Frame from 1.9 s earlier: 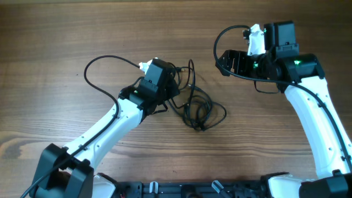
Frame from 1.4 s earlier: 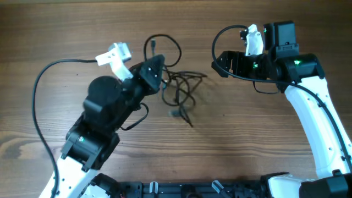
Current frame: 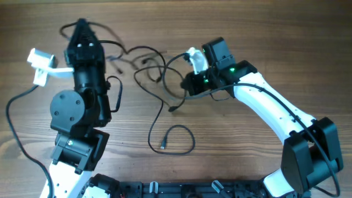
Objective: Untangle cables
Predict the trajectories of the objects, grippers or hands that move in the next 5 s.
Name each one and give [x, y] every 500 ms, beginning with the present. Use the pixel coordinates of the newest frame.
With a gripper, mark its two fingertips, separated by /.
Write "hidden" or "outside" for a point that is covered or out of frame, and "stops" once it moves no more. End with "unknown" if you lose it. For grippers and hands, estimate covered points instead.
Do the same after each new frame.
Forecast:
thin black cable: [135, 63] [138, 76] [152, 77] [159, 75] [164, 72] [173, 74] [168, 74] [162, 74] [180, 65] [217, 47] [205, 55]
thick black cable: [149, 105] [152, 110] [158, 113] [158, 114] [157, 113] [156, 113] [152, 113] [148, 113] [153, 101] [168, 80] [166, 78]
black USB cable with silver plug: [151, 77] [158, 89] [163, 91] [165, 90] [165, 88] [168, 86] [160, 83] [151, 80] [157, 81] [176, 87] [173, 84]
robot's left gripper: [83, 20]/[83, 20] [80, 24]/[80, 24] [132, 27]/[132, 27] [152, 37]/[152, 37] [142, 89]/[153, 78] [155, 77]/[172, 71] [172, 90]/[189, 91] [168, 72]/[168, 72] [134, 81]/[134, 81] [129, 84]/[129, 84] [132, 85]/[132, 85]
robot's right gripper: [182, 85]/[182, 85] [213, 98]/[213, 98] [180, 74]/[192, 62] [166, 53]/[167, 52] [182, 51]/[182, 50] [190, 50]/[191, 50] [191, 53]/[191, 53] [193, 67]/[194, 67] [194, 59]/[195, 59] [276, 5]/[276, 5] [233, 30]/[233, 30]

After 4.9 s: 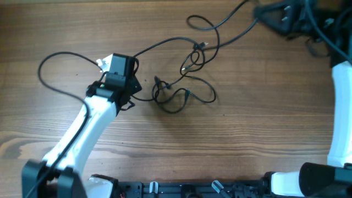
thin black cable: [209, 52] [191, 64] [231, 59] [237, 56] [235, 53] [233, 46] [231, 36] [297, 40] [312, 40] [348, 45] hidden
thick black cable: [166, 79] [164, 77] [166, 79] [165, 82] [163, 84] [162, 89] [162, 96] [151, 91] stops
black USB cable with silver plug: [173, 84] [171, 84] [162, 94] [164, 93] [169, 89] [172, 86] [173, 84] [165, 82] [175, 87] [174, 87] [171, 88]
robot's left gripper: [125, 84]/[125, 84] [142, 79]/[142, 79] [140, 96]/[140, 96] [153, 61]/[180, 60] [198, 53]/[218, 56] [209, 56]/[209, 56] [175, 55]/[175, 55] [156, 61]/[156, 61] [175, 76]/[175, 76] [175, 76]/[175, 76] [158, 61]/[184, 62]
robot's right gripper: [253, 14]/[253, 14] [188, 51]/[188, 51] [321, 10]/[321, 10] [266, 19]/[266, 19] [264, 26]/[264, 27] [262, 30]/[262, 30] [276, 22]/[276, 22] [341, 4]/[341, 5] outside [334, 27]/[342, 42] outside/[304, 21]

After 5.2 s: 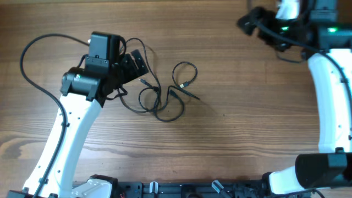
thick black cable: [150, 89] [150, 89] [143, 113] [139, 122] [140, 127] [159, 120] [190, 99] [212, 107] [212, 110] [241, 79] [269, 66]
black USB cable with silver plug: [171, 88] [171, 88] [174, 79] [167, 72] [159, 70] [157, 71] [157, 73] stops
robot's left gripper: [118, 74]/[145, 62] [136, 100]/[147, 96] [141, 63]/[141, 63] [128, 48]/[129, 48] [100, 64]/[100, 64] [103, 71]/[103, 71] [104, 73]/[104, 73] [103, 73]/[103, 73] [103, 76]/[103, 76] stops
robot's right gripper: [236, 24]/[258, 36] [226, 39]/[251, 46] [226, 40]/[251, 47] [189, 61]/[207, 54] [148, 95]/[161, 97] [148, 106]/[148, 106] [215, 42]/[215, 42] [244, 70]/[248, 73] [227, 92]/[240, 97] [225, 95]/[225, 96] outside

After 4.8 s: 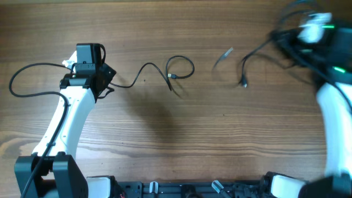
thick black cable: [259, 61] [284, 75] [310, 90] [330, 102] stops
black USB cable with silver plug: [157, 74] [157, 77] [158, 79] [158, 81] [157, 81] [157, 81] [163, 64] [169, 47] [269, 33] [299, 30] [300, 30]
robot's left gripper: [103, 77]/[103, 76] [103, 77]/[103, 77] [103, 78]/[103, 78] [119, 86]/[140, 74] [108, 89]/[127, 72] [101, 92]/[119, 73] stops
robot's right gripper: [265, 37]/[266, 37] outside outside [249, 17]/[260, 35] [189, 46]/[212, 43] [165, 53]/[187, 42] [152, 84]/[160, 73] [159, 64]/[159, 64] outside outside/[335, 6] outside

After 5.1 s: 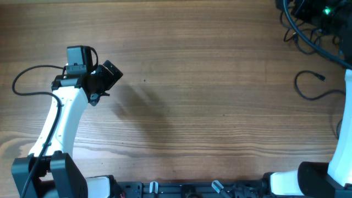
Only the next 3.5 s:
robot's left gripper: [101, 93]/[119, 74] [101, 92]/[119, 74] [101, 92]/[119, 73] [101, 92]/[119, 74] [101, 93]/[119, 74] [84, 82]/[104, 64] [96, 99]/[123, 98] [97, 106]/[123, 104]
robot's right gripper: outside outside/[298, 0] [277, 54]/[310, 51] [267, 94]/[293, 95] [253, 100]/[277, 101] stops

